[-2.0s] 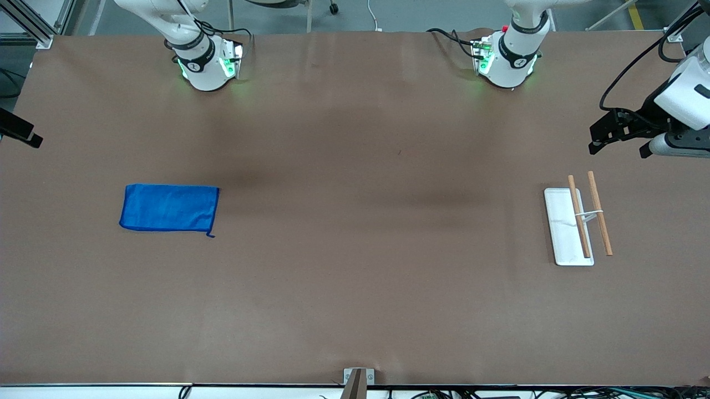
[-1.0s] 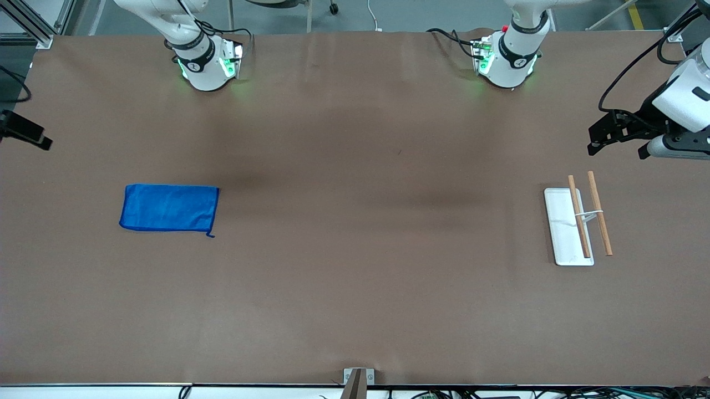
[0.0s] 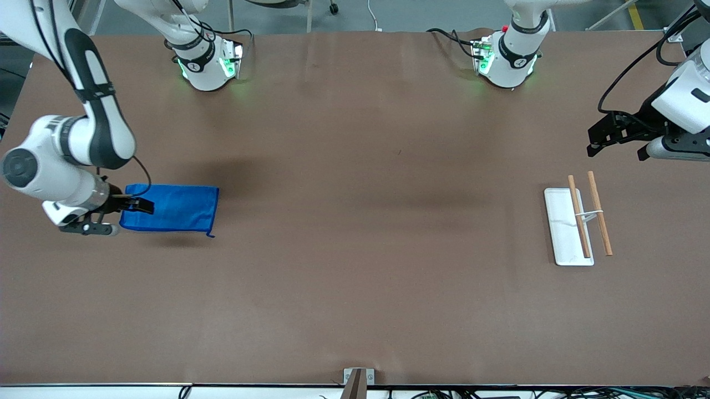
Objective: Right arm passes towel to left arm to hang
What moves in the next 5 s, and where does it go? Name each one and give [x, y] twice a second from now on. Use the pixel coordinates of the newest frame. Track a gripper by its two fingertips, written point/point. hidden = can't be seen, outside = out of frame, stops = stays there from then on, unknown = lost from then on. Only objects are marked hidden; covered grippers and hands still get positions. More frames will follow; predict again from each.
blue towel: [170, 208] [170, 208] [170, 208] [170, 208] [172, 207] [174, 205] [177, 193] [219, 180] [292, 167] [357, 141] [390, 128]
robot's left gripper: [591, 153]/[637, 156] [591, 153]/[637, 157] [591, 153]/[637, 157] [592, 154]/[638, 157] [592, 154]/[639, 157] [592, 154]/[639, 158] [592, 154]/[639, 158] [592, 154]/[638, 158] [569, 154]/[610, 161] [541, 153]/[576, 168] [478, 149]/[498, 166]
robot's right gripper: [119, 208]/[149, 210] [137, 208]/[165, 210] [145, 208]/[171, 210] [149, 208]/[172, 209] [157, 206]/[164, 206] [155, 202]/[156, 203] [149, 191]/[151, 191] [213, 177]/[215, 176] [285, 165]/[286, 164] [358, 137]/[359, 137] [393, 121]/[393, 121]

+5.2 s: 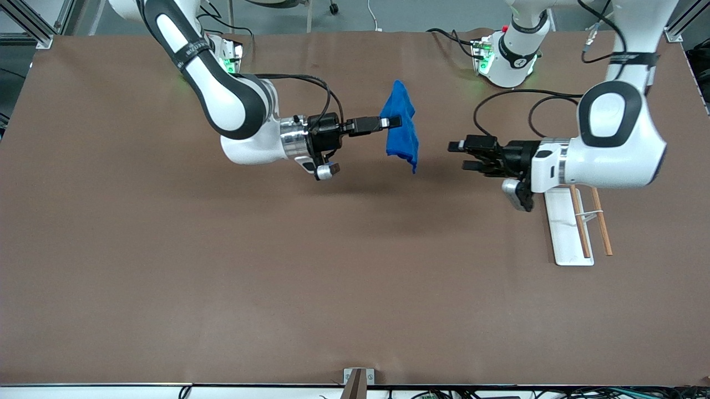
blue towel: [401, 125] [402, 124] [404, 122] [405, 121] [406, 121] [409, 133] [440, 167] [514, 192] [555, 215] [585, 219] [599, 211]
robot's left gripper: [450, 146]/[462, 163] [443, 140]/[443, 157] [443, 130]/[436, 147] [423, 121]/[414, 138] [420, 129]/[417, 134] [429, 132]/[428, 132] [460, 138]/[460, 139] [541, 163]/[542, 164] [584, 201]/[585, 202] [635, 204]/[636, 204] [654, 197]/[655, 198]
robot's right gripper: [402, 119]/[403, 119] [406, 115]/[406, 115] [406, 115]/[406, 115] [406, 115]/[406, 115] [406, 115]/[406, 115] [406, 115]/[406, 115] [351, 148]/[356, 145] [235, 185]/[255, 182] [114, 193]/[148, 193] [44, 155]/[86, 158] outside/[44, 136]

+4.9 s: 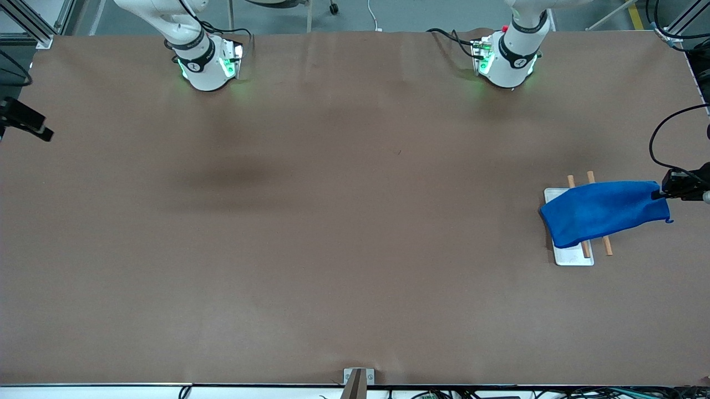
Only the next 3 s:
blue towel: [601, 211] [585, 213] [577, 214] stops
robot's left gripper: [653, 197]/[654, 197] [650, 198]/[668, 205] [640, 202]/[680, 210] [610, 162]/[657, 170] [619, 133]/[669, 138] [614, 135]/[663, 139] [611, 136]/[659, 142]
robot's right gripper: [3, 132]/[49, 137] outside/[31, 135] outside/[39, 135] stops

